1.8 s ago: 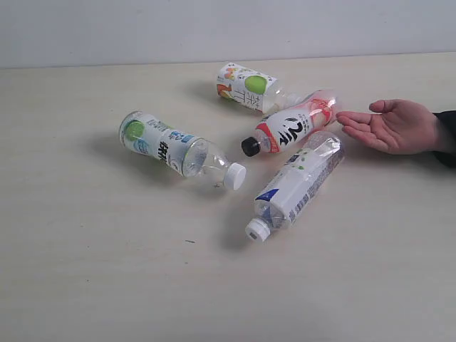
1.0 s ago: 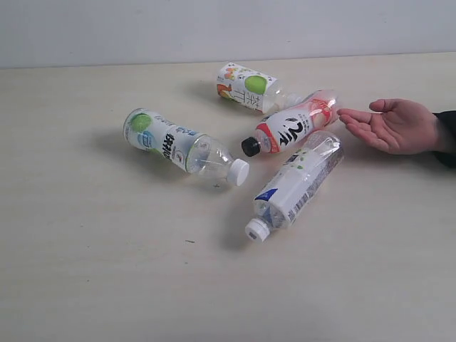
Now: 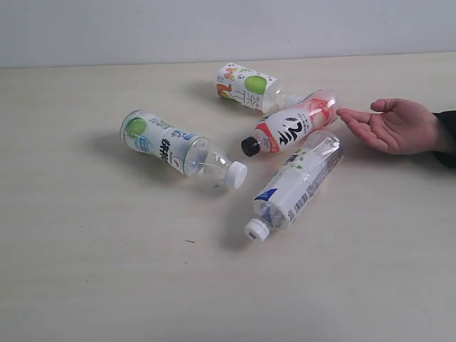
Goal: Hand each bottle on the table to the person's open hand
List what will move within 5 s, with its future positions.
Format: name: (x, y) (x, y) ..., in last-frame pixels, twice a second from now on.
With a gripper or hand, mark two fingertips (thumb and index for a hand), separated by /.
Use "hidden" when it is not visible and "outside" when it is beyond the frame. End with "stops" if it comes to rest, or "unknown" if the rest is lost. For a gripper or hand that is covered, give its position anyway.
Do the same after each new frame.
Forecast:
clear bottle with lime label: (180, 148) (180, 148) (180, 148) (180, 148) (181, 147) (181, 147) (181, 147) (182, 146) (179, 149) (160, 142) (158, 124)
robot's left gripper: outside outside outside (59, 121)/(59, 121) (161, 78)/(140, 129) (184, 108)/(160, 154) (189, 122)/(165, 166) (193, 122)/(172, 168) (190, 136)/(175, 168) (175, 130)/(159, 163) (144, 110)/(135, 150)

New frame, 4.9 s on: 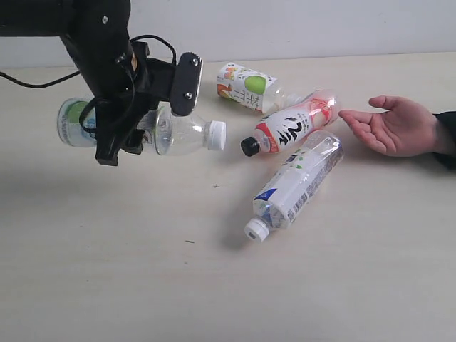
clear bottle with lime label: (138, 130) (239, 103) (340, 77) (400, 67) (398, 83) (394, 90) (389, 90) (386, 93) (389, 95) (385, 105) (382, 113)
robot's left gripper: (148, 113)/(137, 151) (167, 116)/(182, 161) (281, 48)/(339, 69) (375, 46)/(434, 36) (373, 92)/(418, 70) (382, 87)/(423, 64) (373, 100)/(410, 79) (368, 97)/(403, 78) (372, 101)/(407, 80) (367, 115)/(399, 93) (366, 119)/(397, 96)

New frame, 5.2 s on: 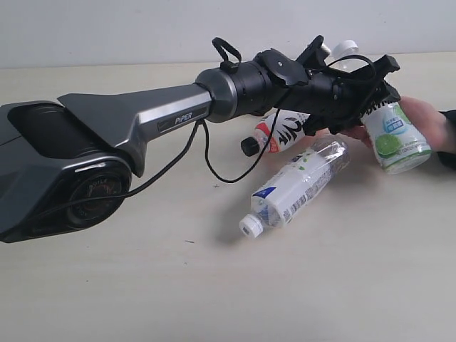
clear bottle with white and blue label: (298, 185) (305, 191) (309, 191) stops
person's hand: (372, 103)/(338, 124) (385, 98)/(337, 125) (393, 94)/(335, 124) outside outside outside outside (390, 85)/(366, 90) (376, 90)/(348, 96) (374, 89)/(350, 96) (372, 90)/(347, 97)
robot's left gripper: (366, 119)/(397, 96) (365, 120)/(399, 95) (361, 121)/(406, 92) (354, 109)/(400, 90) (335, 100)/(336, 100) (281, 111)/(281, 111) (222, 130)/(222, 130) (222, 112)/(222, 113) (222, 111)/(223, 111) (228, 129)/(234, 135) (234, 144)/(239, 151)

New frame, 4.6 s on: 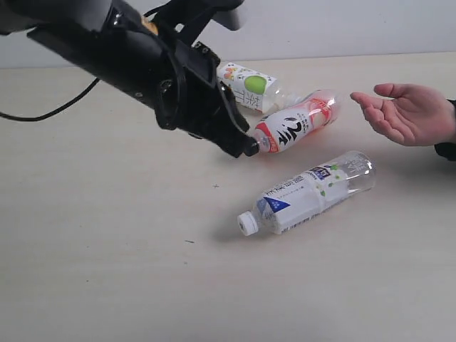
person's hand: (375, 88)/(351, 95) (371, 90)/(346, 98) (368, 92)/(341, 100) (367, 91)/(342, 97) (367, 91)/(343, 98) (366, 92)/(343, 99) (365, 92)/(342, 99) (364, 92)/(340, 99) (364, 93)/(338, 100) (364, 93)/(338, 103) (363, 96)/(336, 104)
robot's left gripper: (240, 130)/(246, 136) (237, 152)/(242, 158) (248, 136)/(277, 171) (256, 149)/(292, 189) (280, 153)/(315, 195) (268, 155)/(301, 200) (274, 156)/(309, 199) (270, 180)/(305, 221) (272, 180)/(307, 221) (273, 181)/(308, 222) (271, 185)/(305, 225)

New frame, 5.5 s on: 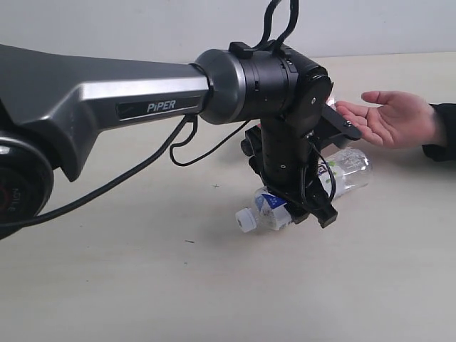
clear bottle with white and blue label: (306, 190) (306, 177) (365, 110) (412, 75) (392, 101) (388, 115) (392, 118) (390, 123) (388, 127) stops
person's hand: (362, 96)/(336, 104) (362, 97)/(337, 105) (364, 99)/(338, 107) (365, 101)/(340, 110) (367, 102)/(341, 112) (370, 102)/(343, 118) (372, 103)/(344, 120) (374, 104)/(345, 123) (377, 104)/(346, 125) (380, 105)/(346, 128) (385, 105)/(346, 130)
robot's left gripper: (275, 189)/(301, 221) (270, 179)/(297, 212) (327, 133)/(378, 144) (398, 83)/outside (376, 130)/(421, 110) (376, 141)/(415, 120) (381, 146)/(421, 123) (378, 155)/(414, 130) (381, 154)/(418, 129) (377, 159)/(425, 128) (369, 166)/(418, 139)

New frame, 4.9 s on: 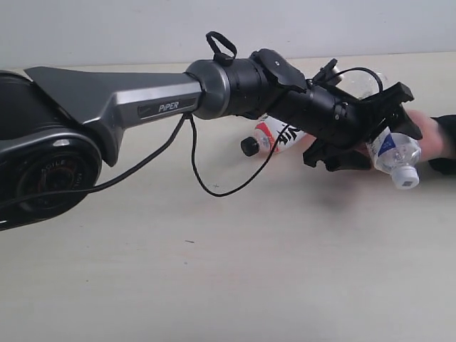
clear bottle with white and blue label: (385, 129) (392, 128) (405, 121) hidden hidden hidden hidden hidden hidden hidden hidden
person's hand: (383, 105)/(346, 130) (395, 104)/(349, 129) (412, 98)/(354, 124) outside outside outside outside outside outside (358, 120)/(326, 128) (362, 118)/(329, 127)
robot's left gripper: (371, 165)/(419, 136) (375, 160)/(426, 135) (356, 121)/(375, 116) (314, 130)/(314, 130) (255, 119)/(256, 119) (220, 102)/(220, 103) (161, 86)/(161, 86) (75, 125)/(75, 126) (26, 170)/(27, 170) stops

